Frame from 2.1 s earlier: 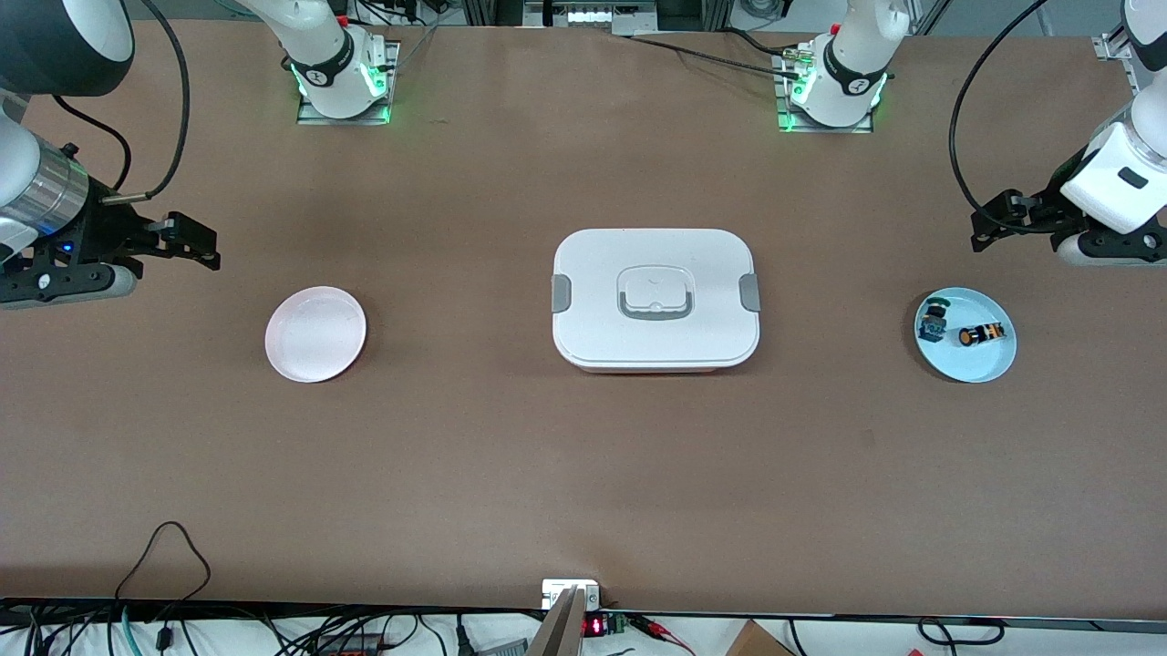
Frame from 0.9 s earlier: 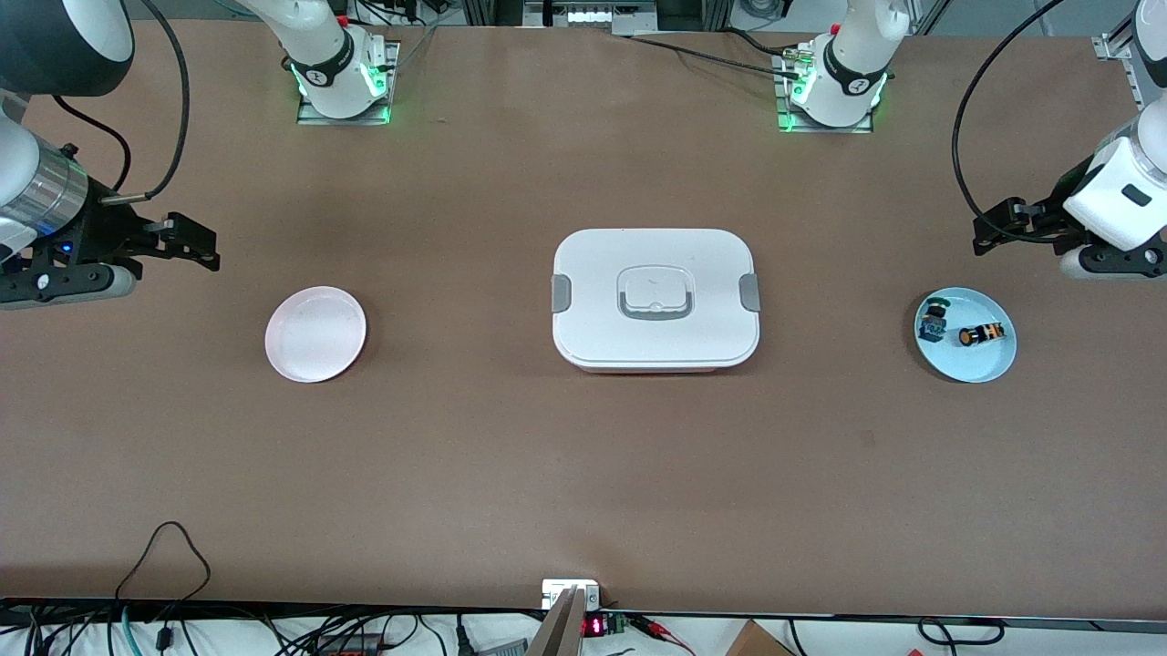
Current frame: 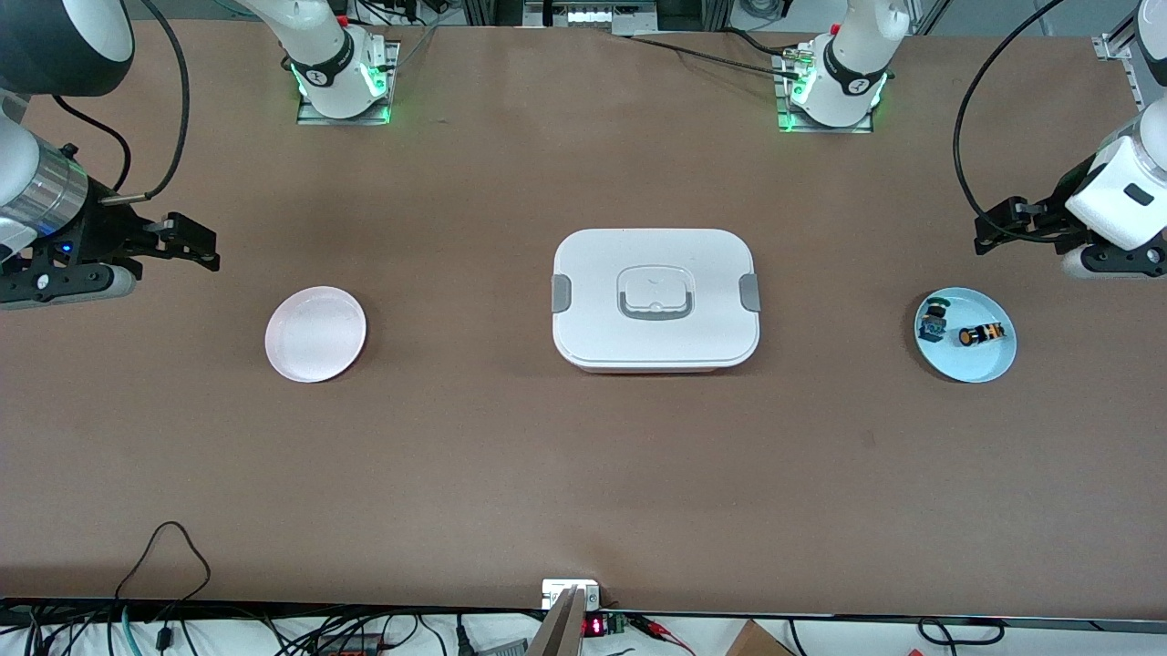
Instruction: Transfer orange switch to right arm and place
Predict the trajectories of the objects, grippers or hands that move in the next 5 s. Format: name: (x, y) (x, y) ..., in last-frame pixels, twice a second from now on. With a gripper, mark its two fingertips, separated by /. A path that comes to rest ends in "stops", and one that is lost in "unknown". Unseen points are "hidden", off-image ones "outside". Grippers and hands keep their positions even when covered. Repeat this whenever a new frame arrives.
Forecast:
robot's left gripper: (979, 248)/(1053, 248) (976, 250)/(1049, 250) (970, 266)/(1040, 265) (1019, 268)/(1080, 255) (1018, 308)/(1070, 292) (1000, 326)/(1049, 313) (985, 334)/(1031, 321) (969, 337)/(1013, 325) (964, 343)/(1007, 331) (964, 342)/(996, 333) (963, 339)/(996, 331)

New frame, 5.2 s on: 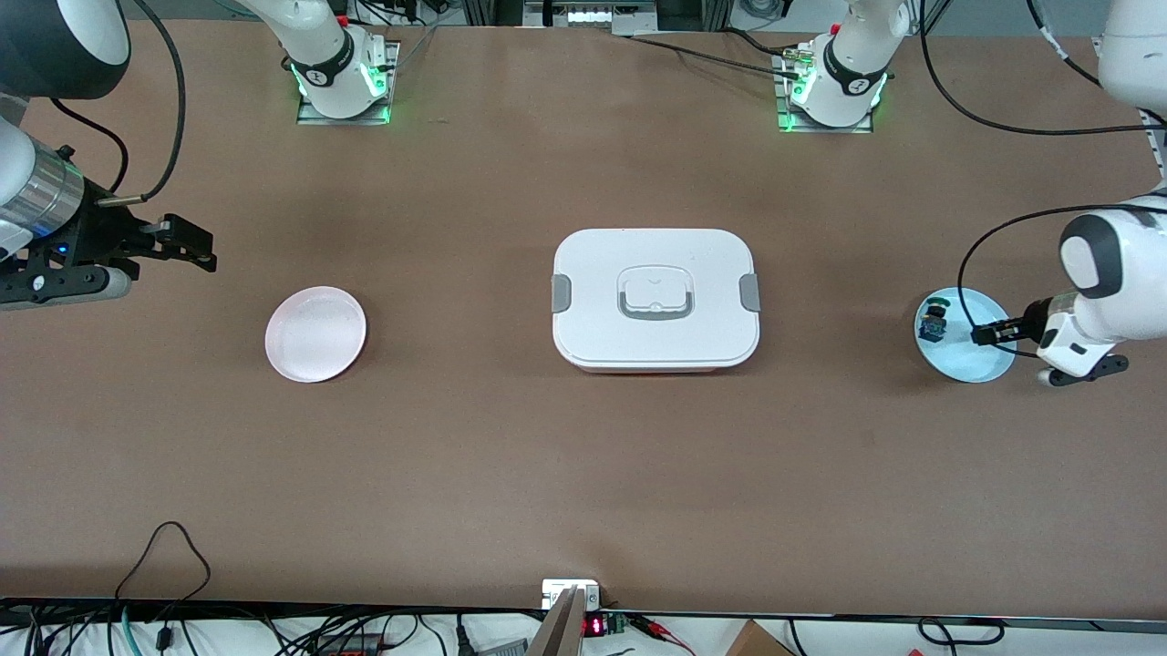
orange and black switch: (990, 333) (996, 321) (955, 317) (884, 314) (808, 310) (733, 305) (659, 296) (592, 280) (575, 274) stops
robot's left gripper: (975, 338)/(1008, 329) (985, 325)/(1023, 319) (945, 324)/(984, 330) (882, 316)/(916, 335) (795, 292)/(811, 330) (719, 278)/(722, 325) (651, 275)/(649, 324) (581, 257)/(582, 304) (561, 250)/(564, 297) stops
robot's right gripper: (140, 272)/(210, 265) (140, 273)/(210, 266) (138, 277)/(208, 270) (134, 285)/(205, 277) (131, 285)/(202, 278) (128, 284)/(200, 277) (130, 270)/(202, 262) (236, 253)/(285, 235) (341, 252)/(351, 221) (457, 267)/(448, 230) (533, 263)/(531, 225)

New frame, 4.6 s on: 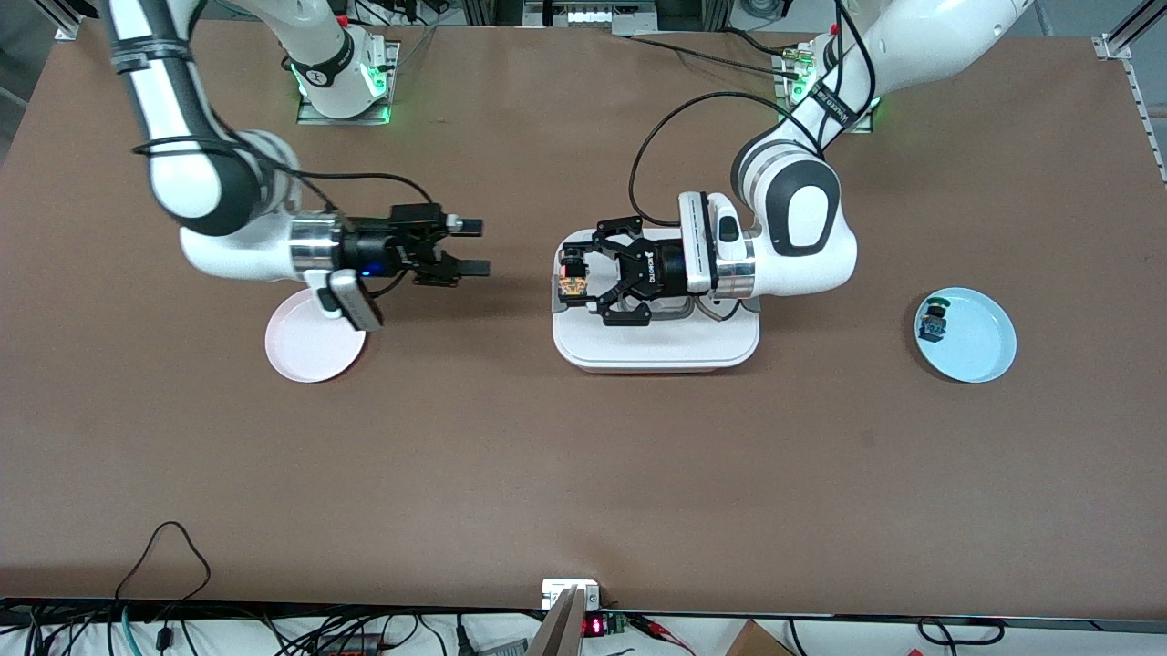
orange and black switch: (573, 273) (573, 273) (573, 273) (573, 273) (573, 273) (573, 273) (571, 275) (550, 291) (484, 272) (417, 252) (351, 236)
robot's left gripper: (562, 252)/(565, 300) (562, 253)/(565, 300) (562, 253)/(565, 300) (563, 253)/(565, 301) (563, 254)/(566, 301) (563, 255)/(566, 302) (567, 245)/(571, 308) (573, 249)/(578, 313) (611, 253)/(610, 318) (628, 248)/(623, 313) (672, 240)/(666, 305)
robot's right gripper: (488, 266)/(480, 229) (540, 265)/(538, 227) (559, 271)/(558, 238) (581, 272)/(582, 249) (584, 271)/(584, 256) (584, 271)/(585, 256) (582, 274)/(583, 259) (566, 285)/(565, 270) (503, 289)/(499, 274) (423, 264)/(415, 249) (359, 223)/(359, 208)

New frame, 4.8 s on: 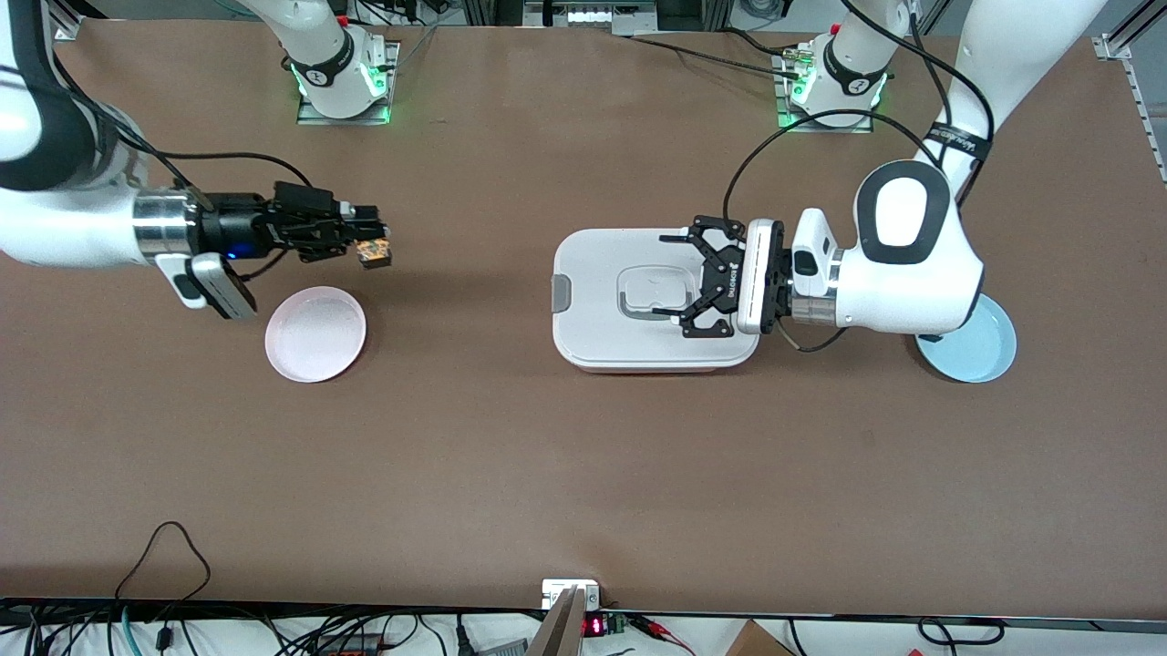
orange and black switch: (370, 239) (308, 230) (246, 221) (187, 214) (188, 224) (206, 238) (251, 274) (272, 297) (293, 320) (310, 339) (313, 340)
robot's left gripper: (658, 241)/(651, 307) (720, 235)/(719, 297) (786, 244)/(808, 299) (824, 238)/(870, 279) (882, 218)/(949, 245) (974, 242)/(1054, 246) (973, 249)/(1048, 239) (992, 238)/(1064, 226) stops
robot's right gripper: (385, 233)/(381, 217) (291, 214)/(301, 203) (189, 210)/(212, 206) (186, 200)/(214, 198) (182, 208)/(211, 206) (199, 226)/(226, 222) (248, 269)/(272, 266) (277, 313)/(298, 310) (290, 324)/(311, 321) (304, 336)/(324, 333) (309, 336)/(328, 333)

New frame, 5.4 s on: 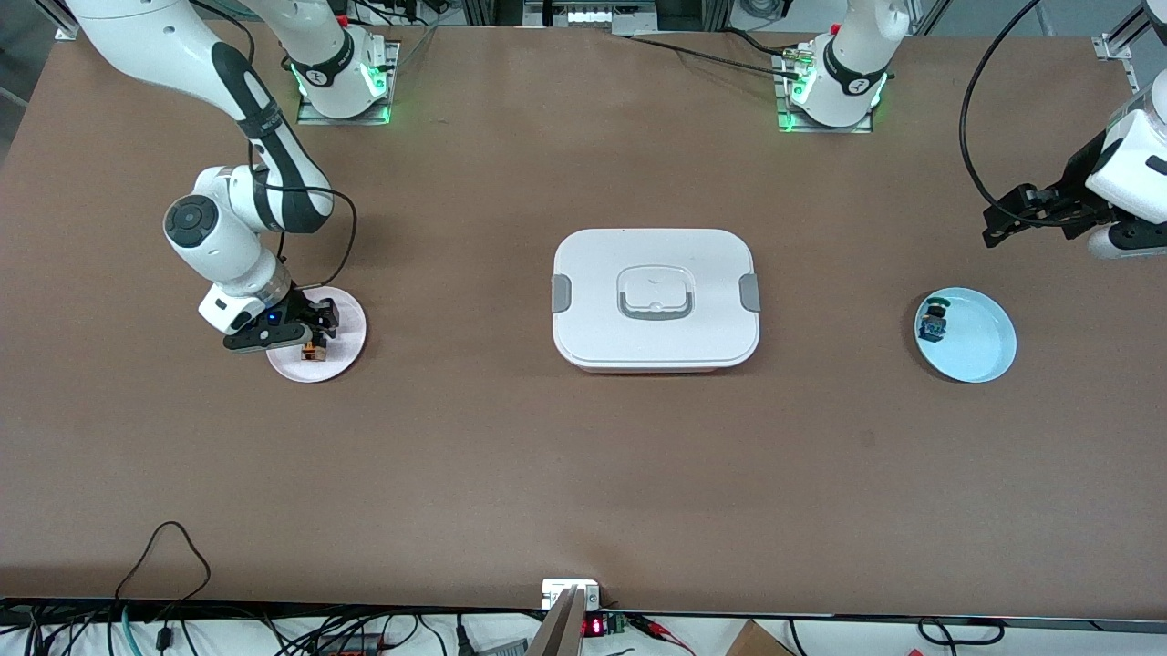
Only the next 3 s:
robot's right gripper: (299, 338)/(330, 334) (259, 329)/(310, 321) (194, 282)/(255, 272) (157, 250)/(224, 237) stops

